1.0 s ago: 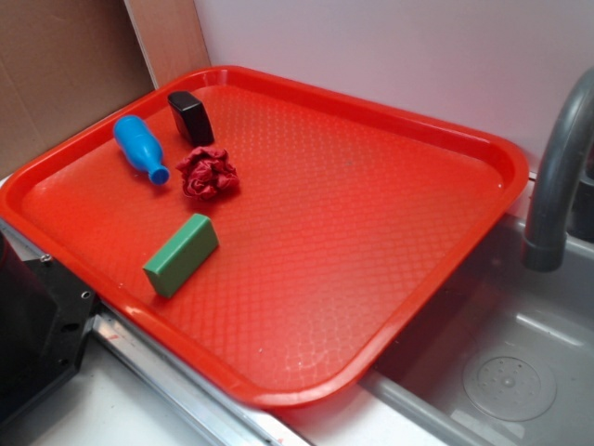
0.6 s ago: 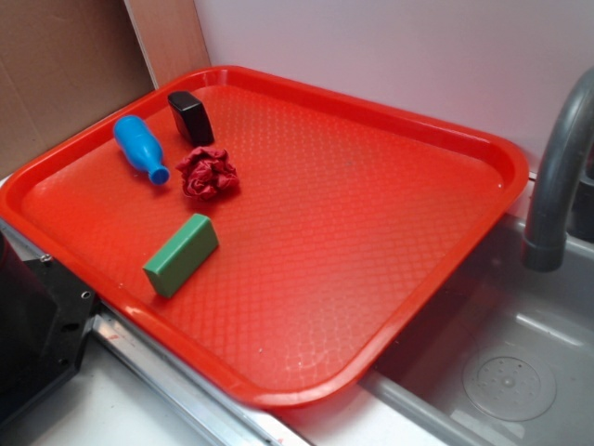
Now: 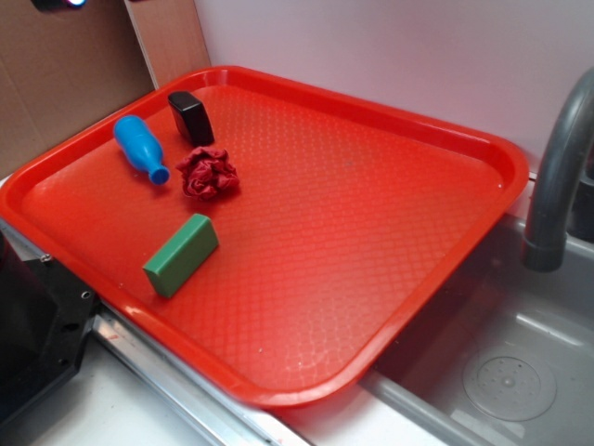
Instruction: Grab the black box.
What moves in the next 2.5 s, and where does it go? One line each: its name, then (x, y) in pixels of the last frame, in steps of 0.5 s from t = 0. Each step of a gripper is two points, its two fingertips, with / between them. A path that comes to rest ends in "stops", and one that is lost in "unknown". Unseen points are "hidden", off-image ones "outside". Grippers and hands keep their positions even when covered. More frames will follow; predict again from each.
black box: (191, 118) (191, 118) (191, 118) (192, 118) (199, 118) (198, 46)
robot's right gripper: outside outside (148, 63)/(213, 47) (172, 116)/(230, 101) (195, 119)/(237, 108) (212, 26)/(258, 19)

